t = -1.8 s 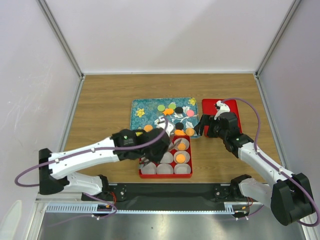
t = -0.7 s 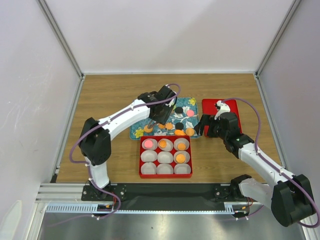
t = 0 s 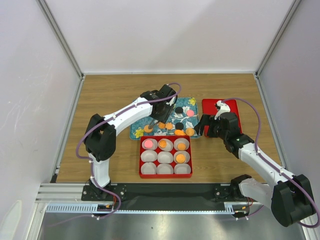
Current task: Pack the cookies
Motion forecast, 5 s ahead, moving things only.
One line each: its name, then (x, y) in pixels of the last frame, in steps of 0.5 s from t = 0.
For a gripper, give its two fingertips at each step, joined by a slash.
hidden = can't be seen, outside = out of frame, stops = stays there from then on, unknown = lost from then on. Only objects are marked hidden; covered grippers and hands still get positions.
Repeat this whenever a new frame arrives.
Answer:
metal tongs: (161, 119) (161, 119) (161, 119) (161, 117) (160, 119) (154, 152) (151, 163) (151, 164) (151, 164) (153, 154) (157, 130)
orange fish-shaped cookie: hidden hidden hidden hidden (171, 109) (167, 142) (166, 154) (166, 155) (165, 157) stops
robot's left gripper: (155, 118)/(162, 121) (157, 118)/(163, 121) (157, 119)/(162, 122) (156, 117)/(161, 120) (157, 119)/(162, 121) (149, 153)/(154, 156) (147, 163)/(152, 166) (146, 163)/(152, 167) (146, 163)/(152, 168) (145, 162)/(152, 167) (150, 130)/(159, 133)

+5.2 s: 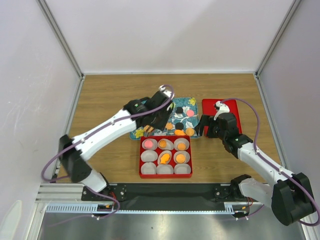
metal tongs: (158, 122) (172, 117) (173, 116) (173, 116) (172, 113) (163, 120) (148, 145) (139, 161) (138, 163) (138, 165) (142, 157)
black round cookie: (179, 110) hidden hidden hidden hidden hidden (160, 134) (151, 151) (150, 153) (149, 156) (148, 157)
robot's left gripper: (155, 122)/(163, 125) (167, 116)/(174, 120) (166, 116)/(174, 120) (167, 116)/(173, 119) (167, 114)/(173, 117) (160, 115)/(166, 117) (141, 145)/(147, 148) (135, 161)/(140, 163) (133, 163)/(138, 166) (130, 163)/(139, 168) (133, 160)/(142, 165)

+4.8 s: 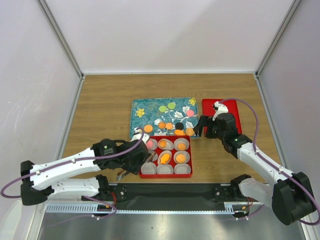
metal tongs: (138, 166) (151, 140) (156, 114) (157, 114) (156, 114) (156, 117) (156, 127) (157, 144) (161, 166) (164, 175) (165, 176)
green round cookie: (162, 109) hidden hidden hidden hidden hidden (169, 122) (173, 134) (179, 156) (182, 166) (182, 168)
robot's left gripper: (130, 163)/(139, 168) (144, 139)/(153, 144) (150, 113)/(159, 116) (151, 116)/(159, 119) (150, 116)/(158, 118) (151, 116)/(157, 118) (149, 116)/(154, 118) (152, 147)/(157, 151) (156, 168)/(161, 172) (160, 172)/(165, 178) (159, 173)/(165, 180)

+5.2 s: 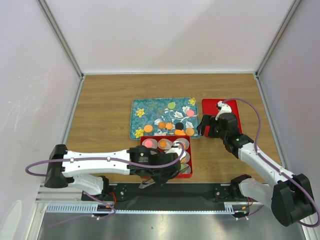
metal tongs: (165, 176) (164, 173) (164, 144) (164, 110) (165, 110) (165, 110) (164, 109) (159, 125) (152, 152) (150, 168) (150, 174)
green round cookie: (171, 106) (171, 106) (171, 106) (171, 106) hidden hidden hidden hidden (168, 148) (168, 160) (167, 166)
robot's left gripper: (159, 173)/(165, 180) (159, 172)/(165, 180) (155, 125)/(164, 129) (155, 112)/(164, 115) (158, 111)/(166, 114) (160, 112)/(167, 115) (160, 111)/(166, 113) (154, 115)/(160, 118) (148, 152)/(154, 156) (146, 169)/(151, 173) (145, 172)/(151, 177)

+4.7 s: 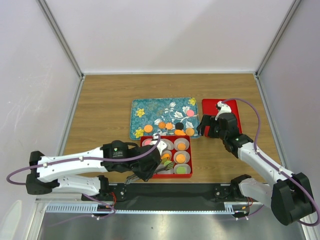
metal tongs: (150, 173) (150, 175) (150, 175) (158, 153) (173, 130) (186, 115) (186, 116) (183, 117) (183, 114) (164, 121) (143, 139)
pink round cookie: (190, 113) (190, 113) (190, 113) (190, 113) (190, 113) hidden hidden hidden hidden (170, 115) (156, 128)
robot's left gripper: (146, 171)/(151, 175) (144, 173)/(150, 178) (144, 172)/(151, 179) (148, 162)/(155, 169) (167, 120)/(176, 125) (179, 115)/(187, 120) (179, 116)/(186, 121) (178, 118)/(184, 121) (178, 116)/(183, 119) (162, 119)/(167, 122) (136, 139)/(141, 142)
robot's right gripper: (198, 128)/(213, 129) (198, 128)/(213, 129) (198, 128)/(213, 129) (198, 128)/(213, 129) (203, 125)/(219, 128) (207, 123)/(222, 127) (207, 123)/(222, 127) (207, 123)/(222, 127) (207, 123)/(222, 127) (204, 125)/(219, 128) (199, 119)/(214, 122)

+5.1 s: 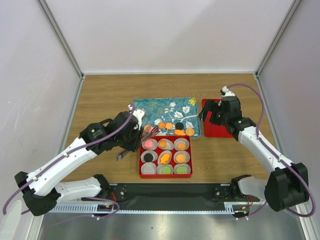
metal tongs: (138, 143) (132, 157) (129, 166) (129, 171) (129, 173) (131, 173) (132, 172) (132, 139) (121, 128) (114, 126) (114, 127)
pink round cookie: (153, 131) (147, 146) (145, 156) (143, 163) (144, 166) (144, 166) (148, 170) stops
robot's left gripper: (134, 143)/(140, 145) (128, 158)/(134, 160) (126, 166)/(131, 168) (125, 172)/(130, 174) (126, 173)/(132, 176) (126, 173)/(133, 176) (127, 172)/(134, 176) (132, 141)/(139, 142) (114, 121)/(120, 119) (108, 127)/(117, 123) (105, 122)/(119, 115)
robot's right gripper: (199, 115)/(215, 119) (197, 114)/(212, 118) (195, 118)/(210, 123) (195, 122)/(210, 127) (195, 123)/(210, 128) (197, 123)/(212, 128) (198, 123)/(213, 129) (201, 117)/(216, 122) (202, 110)/(216, 115) (209, 111)/(224, 118) (219, 113)/(233, 121)

